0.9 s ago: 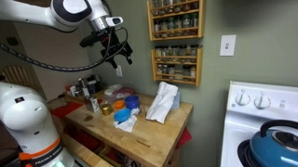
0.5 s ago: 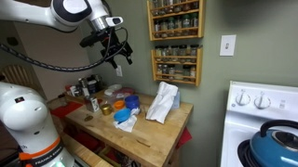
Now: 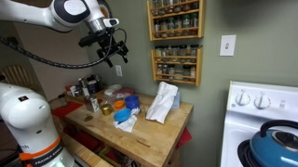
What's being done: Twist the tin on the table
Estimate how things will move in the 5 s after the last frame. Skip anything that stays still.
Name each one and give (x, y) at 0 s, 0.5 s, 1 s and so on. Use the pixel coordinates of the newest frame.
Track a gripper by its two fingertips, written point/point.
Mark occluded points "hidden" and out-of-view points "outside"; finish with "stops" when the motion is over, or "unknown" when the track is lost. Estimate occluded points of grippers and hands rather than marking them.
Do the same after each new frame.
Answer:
gripper: (127, 63)/(114, 67) (103, 67)/(89, 70) (93, 69)/(80, 72) (89, 70)/(77, 73) (78, 75)/(69, 74) (77, 77)/(68, 77) (77, 79)/(71, 77) (77, 85)/(75, 81) (78, 90)/(81, 85) (81, 94)/(86, 89) (85, 98)/(91, 92)

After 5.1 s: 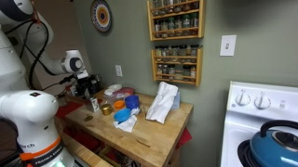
gripper: (85, 99)/(91, 93) (87, 100)/(94, 94) (88, 102)/(95, 96) (89, 103)/(94, 99) (88, 102)/(93, 98) (89, 100)/(91, 96) (90, 97)/(89, 95) (93, 99)/(89, 97) (95, 98)/(91, 96) (95, 100)/(91, 99) (95, 97)/(89, 94)

